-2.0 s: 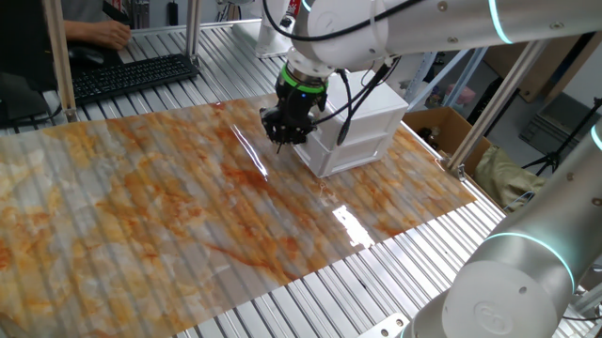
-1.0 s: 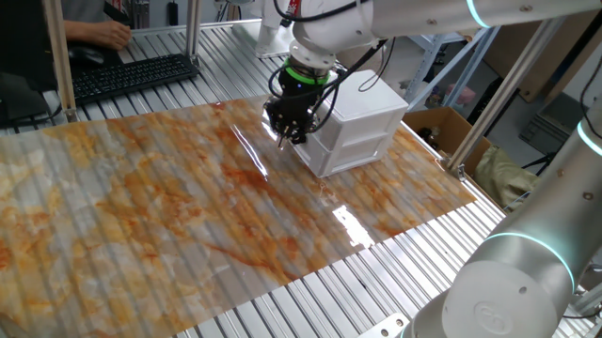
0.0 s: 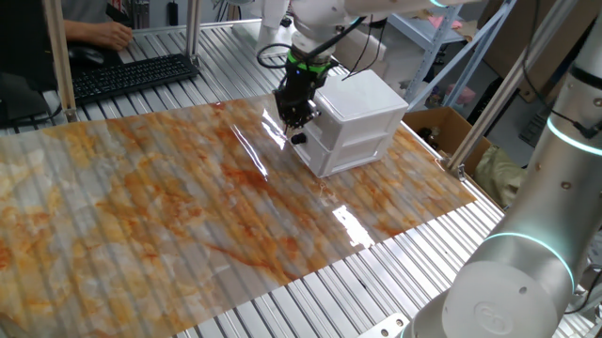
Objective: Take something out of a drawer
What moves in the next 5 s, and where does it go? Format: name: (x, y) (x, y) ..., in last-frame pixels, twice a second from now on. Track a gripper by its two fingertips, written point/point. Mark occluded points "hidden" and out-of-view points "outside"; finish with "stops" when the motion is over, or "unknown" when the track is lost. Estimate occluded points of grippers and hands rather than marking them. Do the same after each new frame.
gripper: (287, 134)/(287, 134) (287, 129)/(290, 132) (287, 115)/(299, 129) (288, 109)/(301, 122) (291, 106)/(304, 118) (294, 106)/(307, 118) (295, 104)/(308, 117) (298, 106)/(311, 119) (299, 108)/(312, 120) (301, 109)/(315, 121) (302, 112)/(313, 120)

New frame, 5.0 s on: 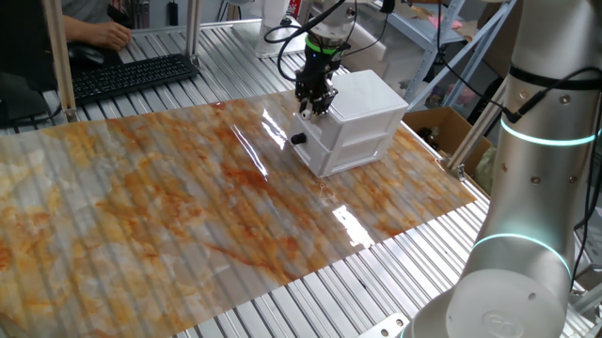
white plastic drawer with white knob: (345, 110) (345, 110) (345, 110) (344, 110) (340, 110) (336, 111) (331, 111) (325, 113) (320, 115) (315, 117) (311, 118)
wooden cube: hidden hidden hidden hidden hidden hidden (320, 116) (314, 116) (309, 118) (303, 120) (298, 121)
gripper: (302, 111)/(313, 121) (305, 114)/(311, 119) (304, 114)/(310, 119) (303, 114)/(309, 119) (300, 114)/(306, 119) (294, 114)/(300, 120) (289, 116)/(296, 121) (284, 118)/(290, 123) (277, 120)/(283, 126) (273, 123)/(279, 129) (269, 125)/(275, 131)

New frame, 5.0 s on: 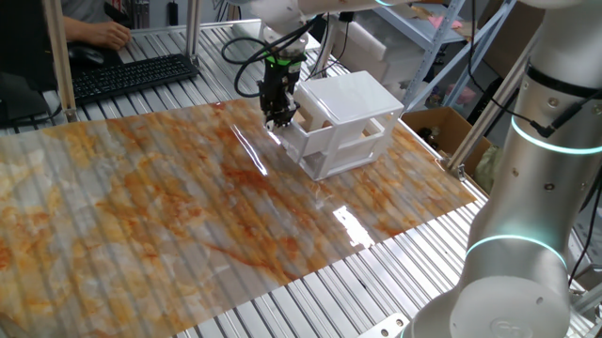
gripper: (269, 125)/(275, 131) (266, 128)/(272, 134) (265, 129)/(270, 136) (263, 130)/(269, 137) (260, 124)/(272, 138) (261, 109)/(282, 132) (268, 102)/(292, 124) (278, 101)/(304, 122) (285, 103)/(311, 124) (287, 105)/(312, 126) (285, 111)/(305, 129)

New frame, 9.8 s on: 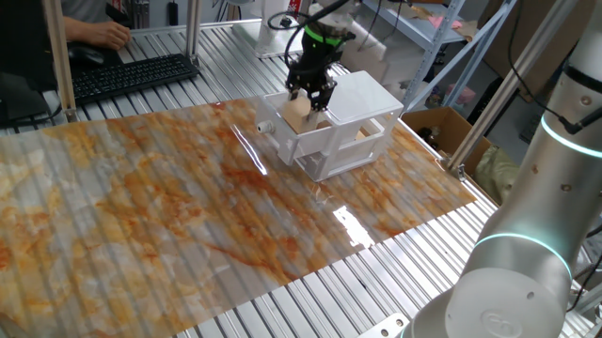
wooden cube: (298, 115) (297, 113) (301, 110) (294, 110) (280, 114) (265, 125) (251, 143) (244, 163) (240, 177) (238, 186) (236, 192)
gripper: (293, 105)/(309, 118) (290, 102)/(307, 115) (294, 99)/(312, 111) (289, 97)/(308, 109) (277, 100)/(296, 113) (258, 111)/(280, 124) (242, 127)/(267, 138) (231, 150)/(258, 156) (226, 170)/(252, 170) (223, 183)/(248, 178) (222, 191)/(246, 185)

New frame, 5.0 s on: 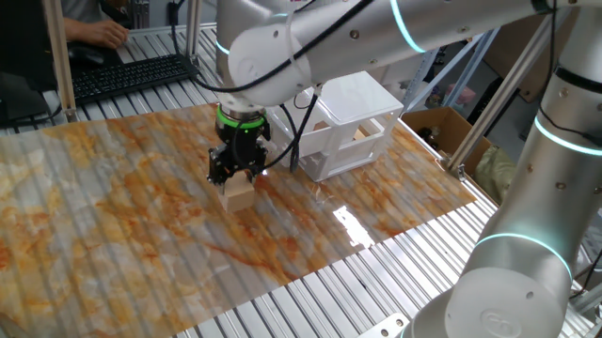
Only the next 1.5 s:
wooden cube: (236, 192) (236, 197) (237, 202) (240, 205)

